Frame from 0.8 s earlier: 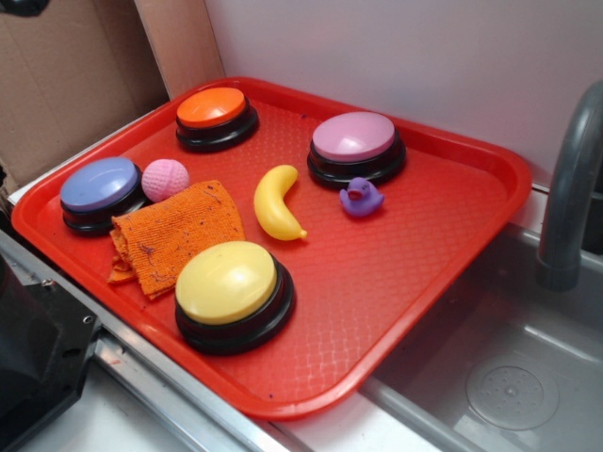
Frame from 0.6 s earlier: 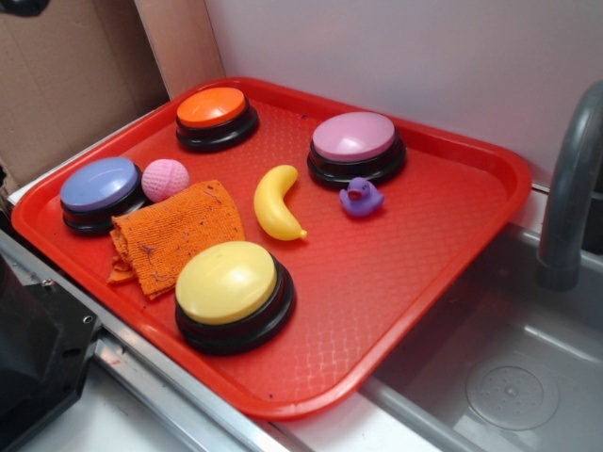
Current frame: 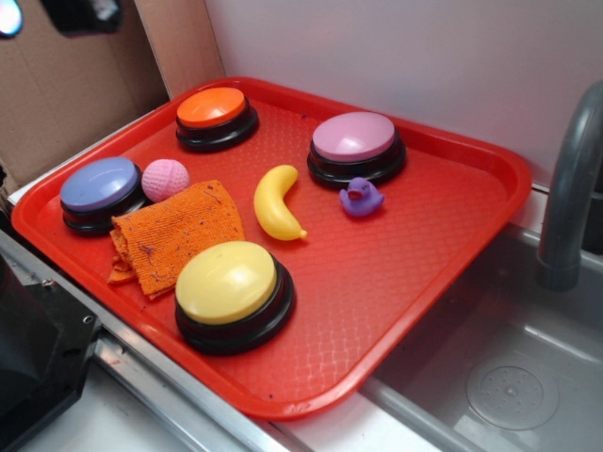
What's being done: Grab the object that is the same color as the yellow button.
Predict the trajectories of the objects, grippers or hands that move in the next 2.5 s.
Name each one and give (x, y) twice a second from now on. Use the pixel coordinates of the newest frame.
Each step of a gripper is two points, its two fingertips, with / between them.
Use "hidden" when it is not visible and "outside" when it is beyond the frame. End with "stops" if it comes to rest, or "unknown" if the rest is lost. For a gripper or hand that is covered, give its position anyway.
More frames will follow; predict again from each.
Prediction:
yellow toy banana: (274, 204) (274, 204) (274, 204) (288, 202) (271, 183) (250, 164)
purple rubber duck: (361, 198) (361, 198) (361, 198) (374, 195) (380, 198) (382, 202)
pink button with black base: (356, 150) (356, 150) (356, 150) (356, 150) (365, 153) (373, 155)
robot's right gripper: (32, 45)/(107, 42) (172, 126)/(254, 107) (230, 194)/(305, 185) (261, 220)/(330, 217) (271, 213)/(318, 210) (226, 133)/(271, 141)

